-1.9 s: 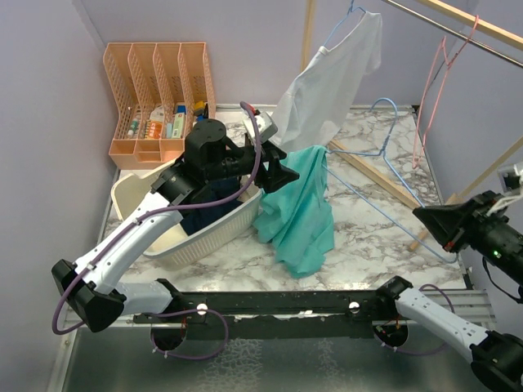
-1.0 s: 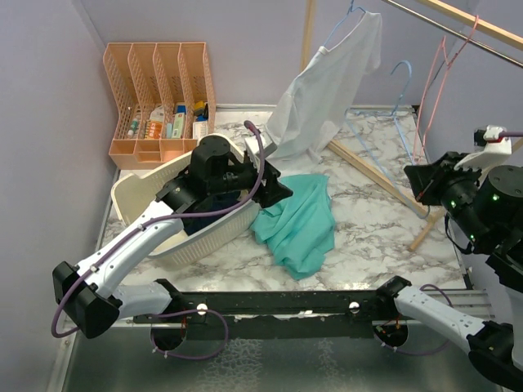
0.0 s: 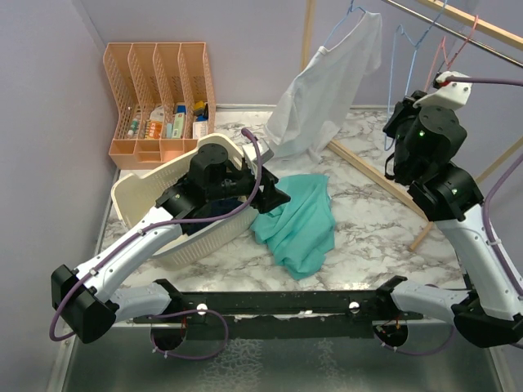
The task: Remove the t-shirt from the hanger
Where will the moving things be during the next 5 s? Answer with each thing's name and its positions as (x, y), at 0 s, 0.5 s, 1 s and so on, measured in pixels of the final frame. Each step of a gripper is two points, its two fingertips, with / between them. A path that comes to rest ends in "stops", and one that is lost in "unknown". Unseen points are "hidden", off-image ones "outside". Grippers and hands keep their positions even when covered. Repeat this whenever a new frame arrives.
teal t-shirt: (296, 223) (296, 223) (296, 223) (296, 223) (296, 223) (296, 223) (296, 223) (296, 223) (296, 224) (297, 227) (305, 208)
blue wire hanger: (407, 67) (408, 66) (411, 65) (419, 68) (406, 66) (405, 67) (400, 69) stops
robot's left gripper: (280, 181)/(291, 197) (281, 182)/(291, 198) (282, 183)/(292, 199) (285, 186)/(294, 201) (286, 188)/(295, 202) (286, 193)/(295, 207) (299, 210)/(308, 225) (292, 223)/(308, 241) (290, 214)/(309, 232) (294, 231)/(295, 232) (302, 187)/(302, 187)
robot's right gripper: (403, 103)/(403, 103) (402, 108)/(402, 108) (401, 103)/(401, 103) (420, 100)/(420, 100) (395, 98)/(395, 98) (386, 99)/(414, 107) (396, 169)/(418, 152) (369, 195)/(387, 173) (364, 204)/(381, 180) (363, 203)/(380, 180) (355, 203)/(372, 182)

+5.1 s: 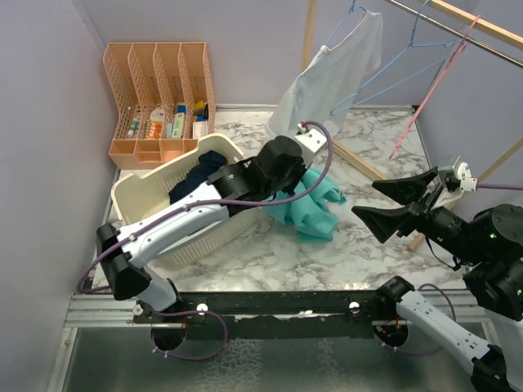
teal t-shirt: (306, 204) (250, 145) (202, 172) (200, 194) stops
white t-shirt: (322, 100) (319, 97) (319, 98) (320, 100) (320, 100) (320, 100) (320, 100) (319, 100) (317, 102) (323, 108) (327, 140)
blue wire hanger: (337, 50) (334, 47) (336, 48) (337, 50) (337, 50) (337, 50) (337, 50) (336, 46) (335, 36) (343, 37) (325, 69)
robot's left gripper: (298, 173)/(298, 173) (215, 86)/(215, 86) (170, 101)/(170, 101) (191, 183)/(207, 186) (183, 180)/(216, 182) (179, 183)/(212, 186) (174, 185)/(207, 188) (176, 185)/(209, 188) (176, 185)/(209, 188) (179, 185)/(211, 189) (196, 185)/(226, 194)
robot's right gripper: (354, 202)/(371, 181) (343, 199)/(359, 179) (331, 196)/(347, 177) (322, 195)/(336, 177) (291, 159)/(306, 146) (290, 96)/(313, 90) (295, 63)/(324, 67) (301, 58)/(319, 62) (320, 62)/(320, 62) (344, 55)/(344, 55) (337, 99)/(337, 99)

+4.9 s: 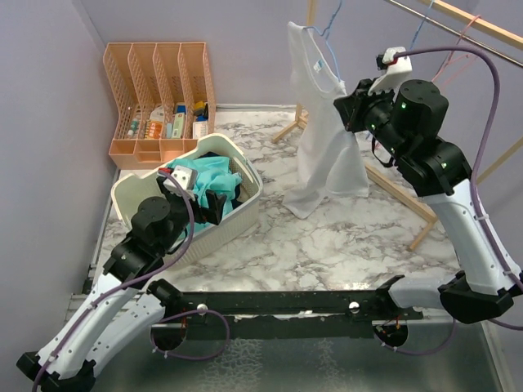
white t-shirt: (328, 136) (320, 178) (331, 224) (332, 230) (331, 231) (329, 231) (328, 230) (322, 227) (305, 220) (301, 213) (300, 210)
blue wire hanger: (325, 60) (320, 135) (320, 190) (317, 197) (314, 198) (311, 198) (310, 197) (307, 197) (297, 186) (286, 176) (277, 167)
robot's left gripper: (196, 185)/(226, 194) (231, 155)/(256, 177) (286, 123)/(296, 153) (311, 155)/(303, 182) (328, 180)/(325, 187) (321, 180)/(319, 188) (322, 167)/(318, 189) (320, 183)/(320, 183) (308, 166)/(308, 166) (294, 156)/(294, 156) (278, 146)/(278, 146)
robot's right gripper: (337, 100)/(337, 100) (347, 169)/(347, 169) (357, 220)/(357, 220) (362, 229)/(362, 229) (356, 227)/(356, 227) (352, 225)/(352, 225) (352, 228)/(352, 228) (352, 228)/(352, 228) (349, 237)/(359, 219) (374, 215)/(374, 215) (407, 201)/(407, 201)

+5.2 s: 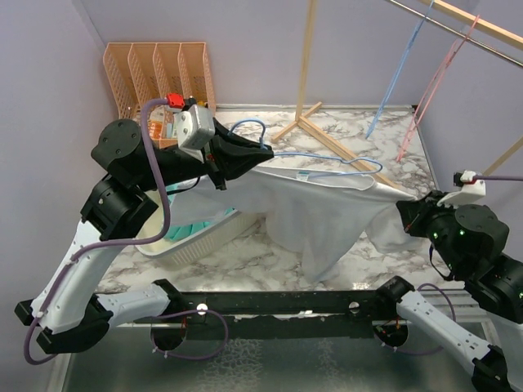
white t-shirt: (299, 210) (281, 217) (263, 224) (269, 221) (296, 204) (301, 214) (301, 226) (300, 230) stops
blue wire hanger: (274, 163) (294, 174) (315, 185) (326, 190) (371, 182) (367, 184) (354, 185) (346, 165) (351, 114) (380, 65) (381, 55)
robot's left gripper: (273, 148)/(273, 148) (302, 148)/(302, 148) (315, 168)/(315, 168) (319, 171)/(319, 173) (297, 137)/(311, 166) (277, 146)/(296, 171) (267, 163)/(286, 186) (265, 182)/(282, 202) (263, 190)/(279, 209) stops
robot's right gripper: (402, 200)/(402, 200) (395, 208)/(407, 204) (368, 207)/(382, 190) (355, 204)/(355, 204) (401, 211)/(401, 211) (362, 212)/(362, 212) (360, 214)/(360, 214) (375, 185)/(375, 185) (359, 134)/(359, 134) (382, 93)/(382, 93) (380, 75)/(380, 75)

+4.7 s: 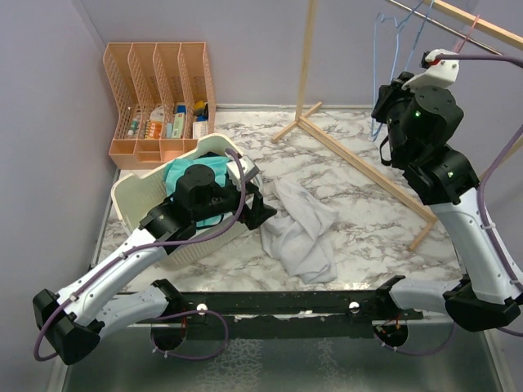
white t-shirt: (300, 231) (300, 231) (300, 231) (300, 231) (300, 231) (300, 232) (300, 234) (300, 232) (280, 179) (221, 145) (199, 174)
blue wire hanger: (390, 56) (375, 54) stops
robot's left gripper: (261, 190)/(277, 210) (262, 193)/(278, 213) (263, 194)/(278, 214) (265, 196)/(280, 216) (280, 200)/(295, 218) (291, 210)/(309, 229) (291, 221)/(311, 236) (300, 228)/(300, 229) (282, 155)/(283, 155) (198, 96)/(200, 96) (198, 167)/(200, 167)
robot's right gripper: (385, 86)/(385, 86) (366, 78)/(366, 78) (362, 78)/(362, 78) (357, 86)/(385, 92) (405, 150)/(429, 137) (389, 178)/(411, 159) (393, 183)/(414, 164) (389, 185)/(410, 166) (385, 182)/(406, 166) (371, 179)/(392, 165) (357, 176)/(377, 164)

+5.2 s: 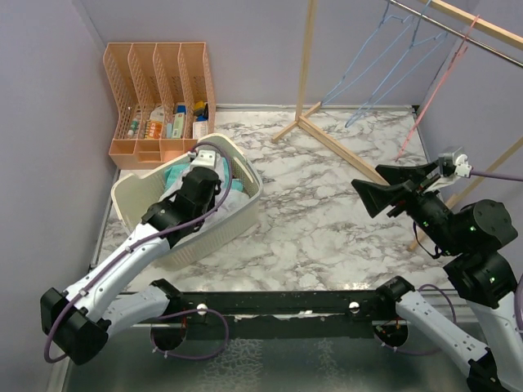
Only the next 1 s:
robot's left gripper: (206, 193)/(208, 193) (218, 213)/(230, 212) (199, 165)/(230, 166)
robot's right gripper: (354, 176)/(374, 164) (332, 179)/(351, 169) (314, 195)/(333, 189)

